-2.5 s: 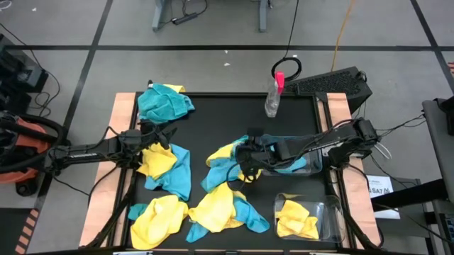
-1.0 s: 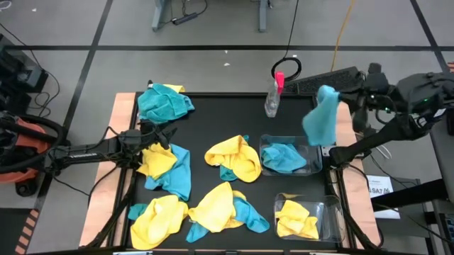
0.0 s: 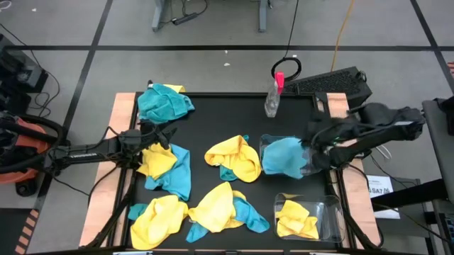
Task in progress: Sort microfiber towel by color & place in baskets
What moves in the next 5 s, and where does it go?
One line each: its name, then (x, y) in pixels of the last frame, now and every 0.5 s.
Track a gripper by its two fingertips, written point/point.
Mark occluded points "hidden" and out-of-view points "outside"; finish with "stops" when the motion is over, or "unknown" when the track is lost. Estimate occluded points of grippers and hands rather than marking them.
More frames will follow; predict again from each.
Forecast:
right gripper: (302, 142)/(302, 146) (290, 155)/(293, 164) (284, 162)/(289, 174) (285, 160)/(290, 172) (287, 157)/(291, 169) (289, 157)/(294, 168) (288, 163)/(293, 174) (288, 166)/(292, 174) (289, 163)/(293, 170) stops

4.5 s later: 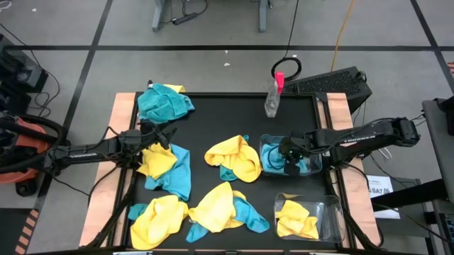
large yellow towel: (236, 157) (236, 157) (236, 157) (236, 157) (236, 157) (235, 158) (235, 159) (233, 159) (232, 159) (240, 155) (263, 167)
right gripper: (289, 163)/(292, 170) (286, 161)/(291, 170) (282, 159)/(288, 170) (269, 151)/(276, 165) (245, 141)/(253, 157) (237, 148)/(248, 164) (239, 156)/(247, 170) (240, 159)/(246, 168) (240, 161)/(244, 166) (253, 145)/(255, 149) (281, 153)/(282, 156)

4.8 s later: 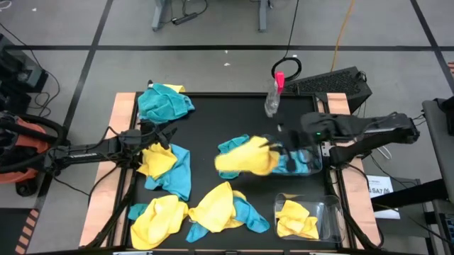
large yellow towel: (250, 157) (284, 181) (302, 193) (307, 200) (304, 210) (300, 218) (299, 218) (298, 219) stops
right gripper: (268, 145)/(270, 149) (299, 164)/(302, 167) (314, 174)/(317, 176) (317, 182)/(320, 185) (314, 197)/(318, 201) (310, 210)/(315, 214) (304, 213)/(309, 218) (299, 216)/(304, 222) (295, 215)/(300, 221) (292, 215)/(296, 220) (295, 215)/(301, 223)

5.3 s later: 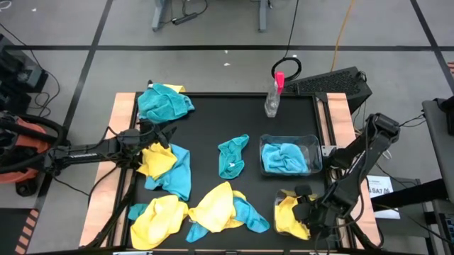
teal towel: (232, 156) (232, 156) (232, 156) (232, 156) (232, 156) (232, 156) (232, 156) (232, 157) (233, 157) (240, 150) (255, 140)
left gripper: (177, 127)/(167, 147) (177, 127)/(167, 148) (177, 127)/(167, 148) (177, 127)/(167, 148) (181, 127)/(184, 135) (199, 131)/(203, 142) (219, 137)/(218, 150) (234, 146)/(226, 158) (234, 153)/(230, 160) (245, 140)/(243, 144) (257, 130)/(255, 133)
right gripper: (297, 215)/(304, 225) (299, 213)/(304, 223) (300, 210)/(305, 222) (302, 208)/(306, 221) (293, 214)/(298, 222) (296, 211)/(301, 219) stops

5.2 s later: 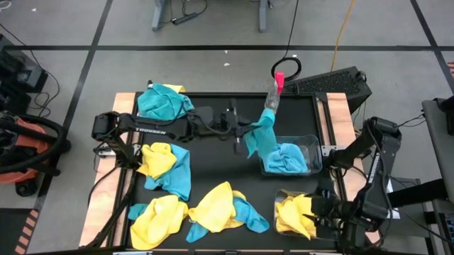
teal towel: (262, 135) (271, 139) (283, 152) (281, 157) (282, 158) (282, 156) (279, 155) stops
left gripper: (261, 125)/(260, 128) (272, 128)/(270, 131) (279, 147)/(277, 149) (279, 154)/(277, 157) (279, 155)/(275, 160) (277, 151)/(270, 167) (272, 157)/(260, 174) (237, 157)/(226, 172) (202, 157)/(192, 171) (173, 157)/(164, 169) (165, 158)/(159, 166)
right gripper: (303, 214)/(304, 217) (302, 215)/(304, 218) (302, 215)/(304, 218) (302, 215)/(303, 217) (297, 193)/(299, 196) (282, 189)/(284, 191) (282, 184)/(285, 189) (280, 187)/(283, 192) (277, 191)/(281, 196) (275, 192)/(279, 197) (274, 188)/(278, 192)

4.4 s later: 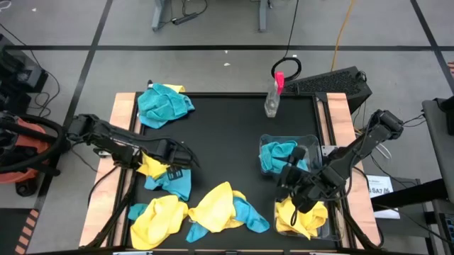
small yellow towel: (157, 160) (156, 161) (157, 160) (167, 149) (191, 139) (222, 157) (226, 163) (223, 169) (221, 170) (219, 170) (236, 171)
sky blue towel: (172, 172) (172, 172) (173, 172) (177, 171) (179, 171) (181, 171) stops
left gripper: (175, 157)/(165, 170) (167, 158)/(160, 166) (162, 157)/(158, 161) (172, 144)/(170, 147) (187, 139)/(185, 142) (211, 149)/(209, 152) (226, 159)/(224, 164) (227, 162)/(221, 173) (212, 172)/(205, 184) (202, 183)/(192, 197) (202, 192)/(189, 194)
right gripper: (275, 193)/(279, 198) (274, 189)/(278, 193) (272, 183)/(275, 187) (262, 176)/(264, 183) (250, 161)/(245, 174) (243, 149)/(240, 169) (230, 152)/(233, 175) (228, 158)/(230, 180) (230, 167)/(232, 176) (232, 170)/(233, 174) (250, 169)/(251, 173)

